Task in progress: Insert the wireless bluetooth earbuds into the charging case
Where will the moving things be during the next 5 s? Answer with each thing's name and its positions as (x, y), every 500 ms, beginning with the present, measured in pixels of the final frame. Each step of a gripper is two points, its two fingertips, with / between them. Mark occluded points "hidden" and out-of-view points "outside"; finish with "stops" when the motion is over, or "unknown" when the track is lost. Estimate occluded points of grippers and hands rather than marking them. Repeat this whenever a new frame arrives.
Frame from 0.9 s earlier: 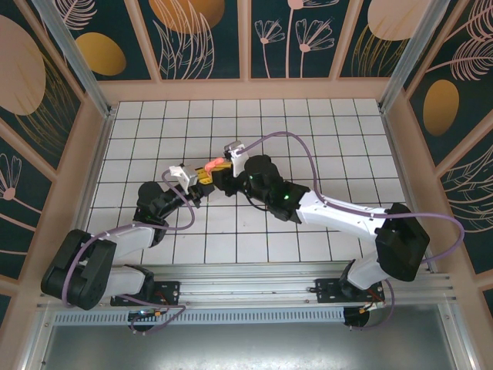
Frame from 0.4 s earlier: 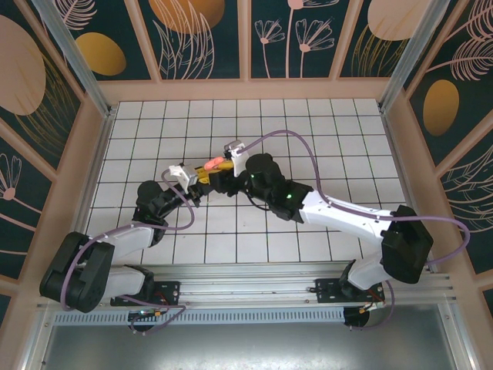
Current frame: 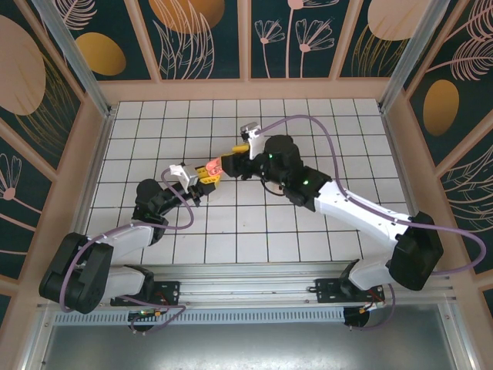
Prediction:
robot's right gripper: (221, 157)/(233, 150) (219, 159)/(228, 153) (232, 158)/(238, 155) (232, 172)/(235, 171) (226, 173)/(227, 173) (226, 173)/(230, 171) (241, 158)/(246, 155) (239, 148)/(246, 145) (231, 149)/(237, 145) (218, 157)/(223, 154) (222, 168)/(226, 164)

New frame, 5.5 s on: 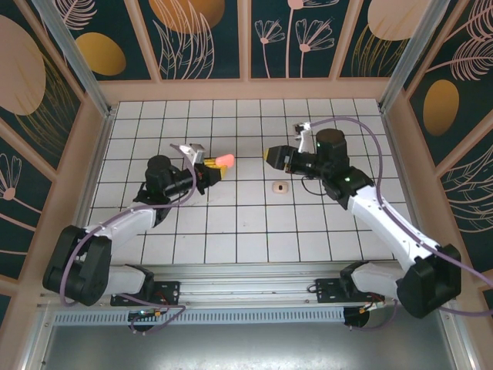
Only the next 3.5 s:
pink charging case: (225, 161) (250, 174) (254, 189) stops
robot's left gripper: (223, 165)/(225, 167) (250, 184)/(252, 184) (253, 192)/(256, 191) (249, 196)/(256, 194) (233, 191)/(249, 189) (147, 168)/(174, 159) (122, 187)/(148, 177) (126, 174)/(153, 166)
robot's right gripper: (265, 154)/(273, 155) (284, 167)/(293, 172) (293, 171)/(302, 176) (294, 171)/(303, 177) (296, 172)/(306, 177) (314, 175)/(338, 182) (333, 172)/(359, 177) (335, 170)/(361, 175)

